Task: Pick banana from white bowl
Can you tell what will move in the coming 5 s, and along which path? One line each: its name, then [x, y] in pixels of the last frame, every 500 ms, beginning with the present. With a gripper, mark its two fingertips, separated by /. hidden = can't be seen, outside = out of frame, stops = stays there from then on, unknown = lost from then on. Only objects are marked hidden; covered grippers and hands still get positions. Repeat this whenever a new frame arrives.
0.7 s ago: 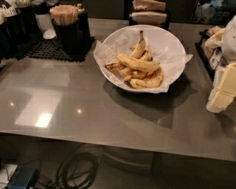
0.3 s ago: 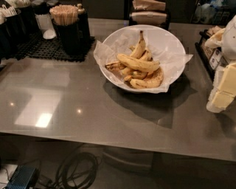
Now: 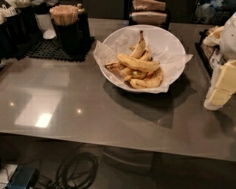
cream robot gripper: [210, 107]/[205, 42] [185, 93]/[179, 35] [178, 89]/[171, 32] [166, 83]/[163, 32] [155, 79]/[155, 34] [149, 78]/[149, 37] [148, 79]/[150, 39] [146, 79]/[149, 43] [144, 73]/[144, 52] [143, 70]/[142, 59] [142, 73]/[142, 58]

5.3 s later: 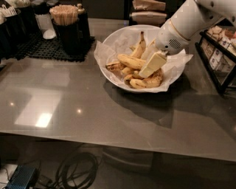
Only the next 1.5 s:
yellow banana: [138, 63] [138, 63] [139, 63] [146, 57]
cream robot gripper: [142, 75]/[142, 58] [142, 73]/[142, 59] [142, 70]/[141, 60] [153, 65]/[152, 54]

